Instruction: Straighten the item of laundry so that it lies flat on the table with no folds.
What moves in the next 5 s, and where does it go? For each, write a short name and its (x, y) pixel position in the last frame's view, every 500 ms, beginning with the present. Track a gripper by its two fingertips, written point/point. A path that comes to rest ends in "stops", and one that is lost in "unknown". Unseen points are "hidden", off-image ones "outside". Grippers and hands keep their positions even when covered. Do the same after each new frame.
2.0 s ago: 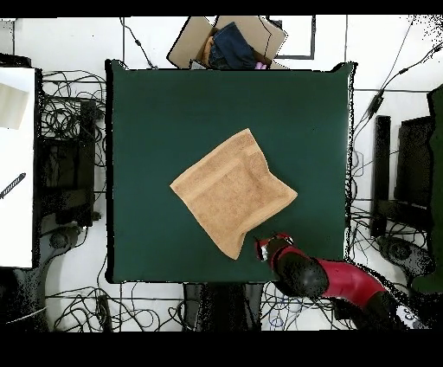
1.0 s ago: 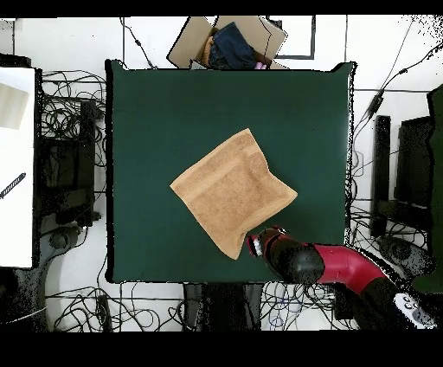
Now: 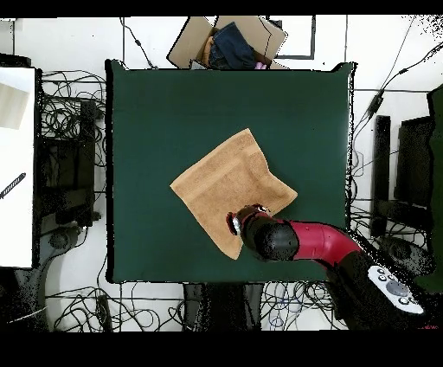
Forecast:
gripper: (233, 214)/(244, 208) (231, 206)/(243, 200) (240, 203)/(251, 198) (254, 204)/(266, 200) (258, 210)/(270, 205) (255, 219)/(266, 212) (253, 228)/(263, 222) (250, 232)/(260, 226) (250, 233)/(261, 227) (257, 237)/(269, 233) (267, 241)/(279, 237)

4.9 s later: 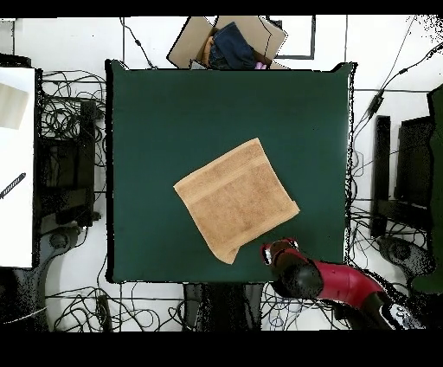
gripper: (267, 243)/(278, 238) (261, 232)/(273, 227) (255, 225)/(266, 222) (250, 222)/(261, 218) (248, 217)/(258, 214) (245, 213)/(255, 210) (249, 211)/(258, 207) (254, 204)/(264, 201) (257, 201)/(267, 198) (261, 198)/(271, 195) (263, 194)/(273, 190)

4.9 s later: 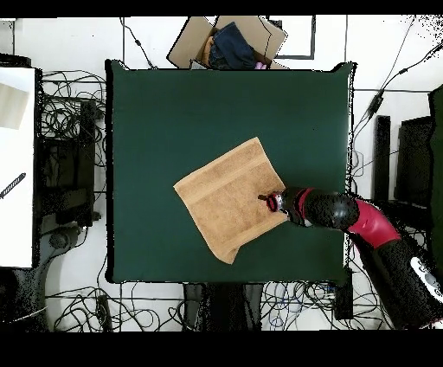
gripper: (262, 196)/(272, 192) (269, 184)/(279, 180) (280, 174)/(290, 170) (285, 170)/(294, 167) (283, 169)/(292, 165) (282, 168)/(291, 165) (278, 167)/(287, 164) (273, 170)/(282, 167) (269, 175)/(277, 172) (264, 185)/(271, 182) (263, 187)/(270, 183)

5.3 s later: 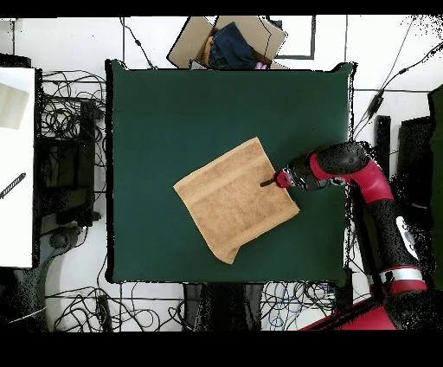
gripper: (263, 184)/(270, 180) (259, 170)/(266, 166) (254, 159)/(262, 155) (253, 157)/(261, 152) (253, 156)/(260, 152) (254, 150)/(254, 150) stops

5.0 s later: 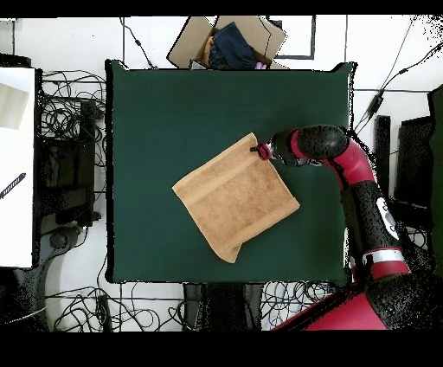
gripper: (253, 148)/(253, 148) (251, 146)/(251, 146) (248, 142)/(248, 142) (247, 140)/(247, 140) (246, 139)/(246, 139) stops

